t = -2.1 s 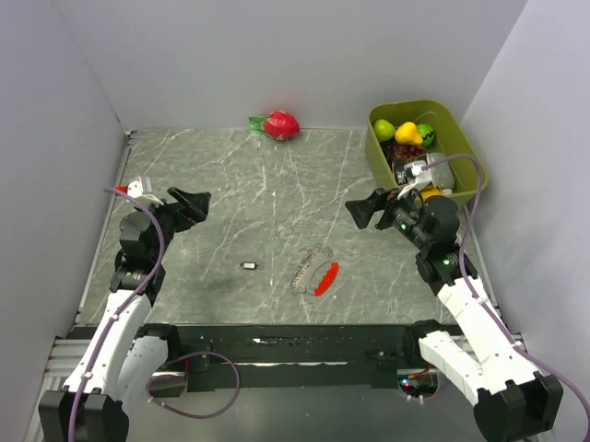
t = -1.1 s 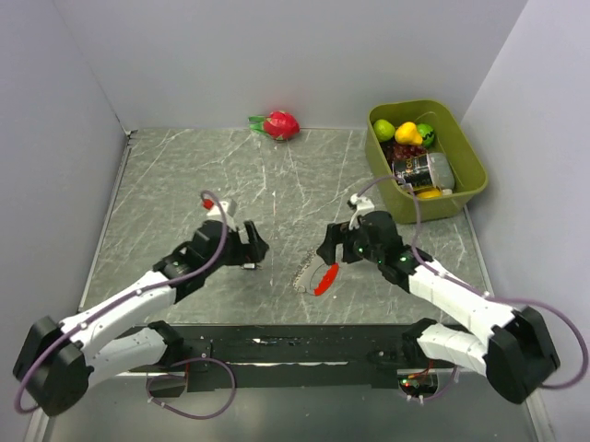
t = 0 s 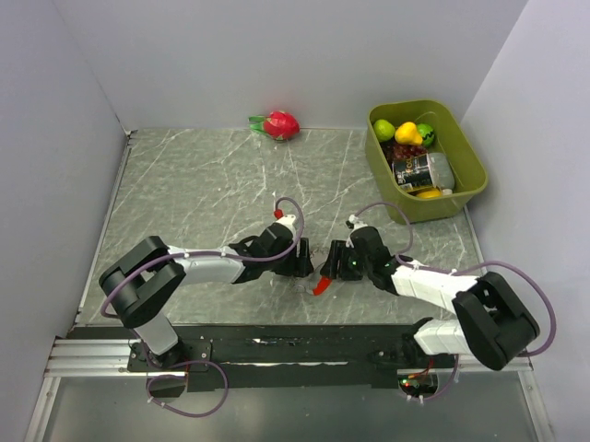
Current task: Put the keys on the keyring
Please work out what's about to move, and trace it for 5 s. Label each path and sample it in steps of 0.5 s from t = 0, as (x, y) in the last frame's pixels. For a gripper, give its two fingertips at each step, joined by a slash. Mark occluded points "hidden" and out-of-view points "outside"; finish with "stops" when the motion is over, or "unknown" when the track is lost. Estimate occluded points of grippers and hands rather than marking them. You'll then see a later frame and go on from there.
robot's left gripper: (293, 266)/(312, 269) (295, 279)/(307, 282) (273, 269)/(298, 273) (273, 256)/(300, 260) (264, 249)/(286, 247) (272, 256)/(292, 254) (276, 255)/(293, 254) (266, 234)/(285, 234) (254, 234)/(274, 235) (249, 228)/(270, 231) (258, 245)/(279, 246)
robot's right gripper: (321, 272)/(335, 273) (306, 258)/(320, 259) (310, 253)/(326, 253) (323, 275)/(340, 274) (319, 275)/(335, 274) (316, 274)/(332, 274) (315, 275)/(331, 275) (319, 252)/(337, 250) (333, 245)/(360, 242) (356, 223)/(385, 222) (321, 249)/(345, 244)

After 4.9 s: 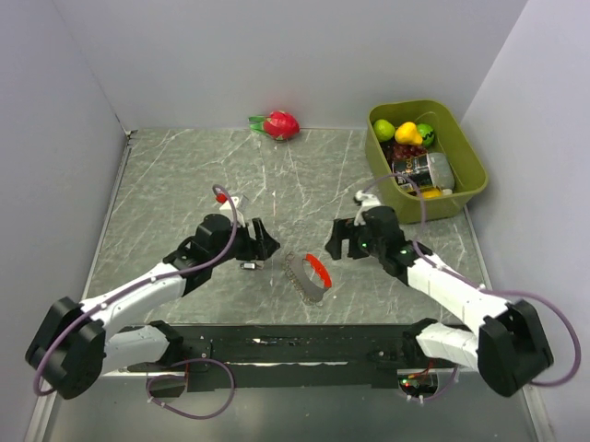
robot's left gripper: (257, 243)/(278, 244) (259, 240)/(277, 239) (242, 236)/(255, 231) (242, 234)/(254, 230) (243, 234)/(254, 230) (243, 234)/(255, 231) (243, 234)/(255, 231) (243, 234)/(255, 231) (243, 236)/(255, 233) (244, 239)/(256, 237) (247, 242)/(259, 240)
robot's right gripper: (327, 247)/(352, 243) (293, 253)/(308, 249) (283, 253)/(291, 251) (284, 259)/(291, 257) (286, 260)/(288, 260) (284, 259)/(284, 259) (281, 261)/(293, 257) (281, 260)/(289, 257) (285, 259)/(285, 259) (290, 266)/(290, 266) (287, 268)/(295, 265)

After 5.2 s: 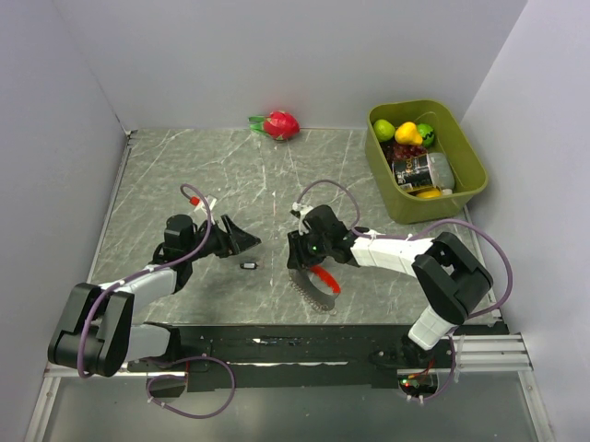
metal keyring holder with red handle: (314, 286) (314, 286) (313, 287) (312, 287) (312, 286) (312, 286) (311, 286) (309, 284) (301, 278) (300, 272) (297, 267)
robot's left gripper: (247, 242)/(259, 240) (248, 243)/(260, 241) (248, 244)/(260, 242) (249, 243)/(262, 242) (255, 238)/(267, 240) (256, 241)/(268, 243) (255, 241)/(268, 243) (255, 241)/(268, 244) (254, 236)/(267, 241) (260, 235)/(269, 242) (279, 235)/(284, 244)
robot's right gripper: (288, 266)/(297, 262) (288, 262)/(295, 260) (291, 264)/(291, 264) (290, 253)/(290, 253) (289, 251)/(293, 249) (288, 264)/(296, 262) (286, 266)/(291, 265) (287, 262)/(287, 262) (285, 257)/(285, 257) (290, 253)/(290, 253) (297, 245)/(297, 245)

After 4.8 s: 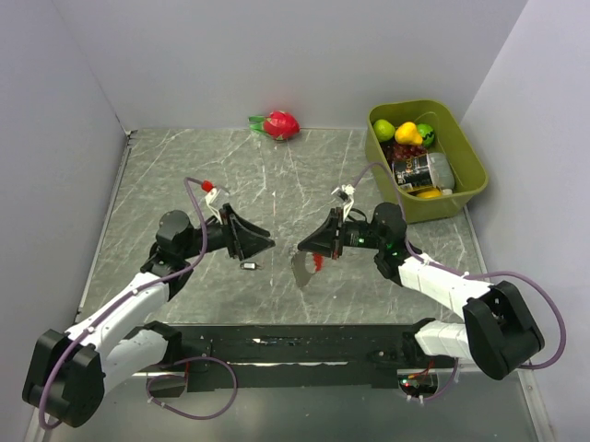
metal keyring holder with red handle: (305, 267) (288, 268) (291, 272) (298, 263) (299, 266) (305, 266) (289, 263) (289, 260) (295, 253) (301, 258) (300, 264)
robot's left gripper: (269, 233)/(274, 242) (279, 236)/(285, 246) (288, 247)/(289, 256) (289, 249)/(290, 257) (291, 251)/(292, 259) (296, 258)/(296, 258) (292, 253)/(292, 253) (288, 247)/(291, 254) (288, 245)/(293, 257) (280, 232)/(280, 232) (291, 237)/(291, 237)

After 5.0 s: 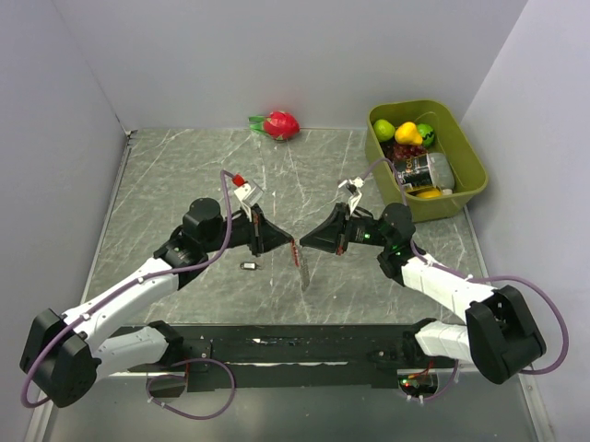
metal keyring holder with red handle: (301, 264) (297, 262) (299, 258) (298, 259) (298, 261) (298, 264) (300, 265) (307, 269) (309, 280) (309, 280) (317, 291)
robot's left gripper: (291, 237)/(291, 237) (292, 242)/(292, 242) (298, 250)/(298, 250) (308, 257)/(308, 257) (290, 228)/(294, 235) (284, 230)/(286, 245) (291, 235)/(294, 248) (291, 232)/(295, 243) (289, 233)/(293, 244) (288, 230)/(292, 241) (287, 229)/(291, 240)
robot's right gripper: (300, 240)/(300, 240) (302, 238)/(302, 238) (302, 236)/(302, 236) (302, 236)/(302, 236) (302, 237)/(302, 237) (303, 244)/(303, 244) (304, 241)/(304, 241) (306, 242)/(306, 242) (307, 258)/(307, 258) (311, 262)/(311, 262) (314, 265)/(314, 265)

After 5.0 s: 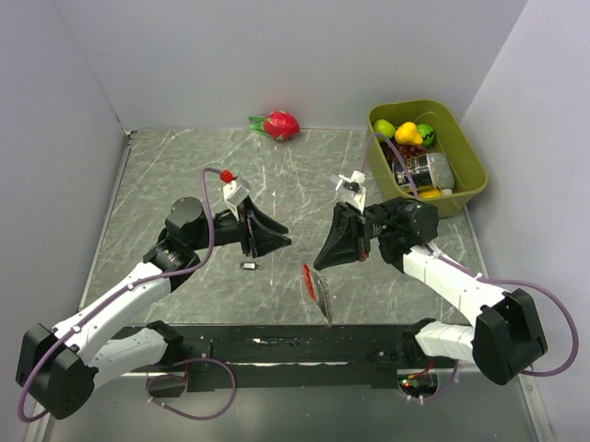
metal keyring holder with red handle: (317, 292) (309, 277) (310, 251) (308, 259) (312, 266) (309, 260) (306, 256) (298, 256) stops
robot's left gripper: (287, 230)/(291, 240) (286, 226)/(290, 237) (296, 231)/(298, 242) (307, 232)/(308, 239) (313, 240)/(313, 241) (309, 238)/(309, 238) (302, 231)/(302, 231) (298, 239)/(298, 239) stops
robot's right gripper: (314, 265)/(314, 265) (310, 250)/(310, 250) (315, 234)/(315, 234) (314, 234)/(314, 234) (316, 238)/(316, 238) (312, 250)/(315, 232) (315, 242)/(319, 218) (311, 244)/(313, 225) (298, 250)/(300, 234) (297, 242)/(300, 227) (297, 242)/(297, 240)

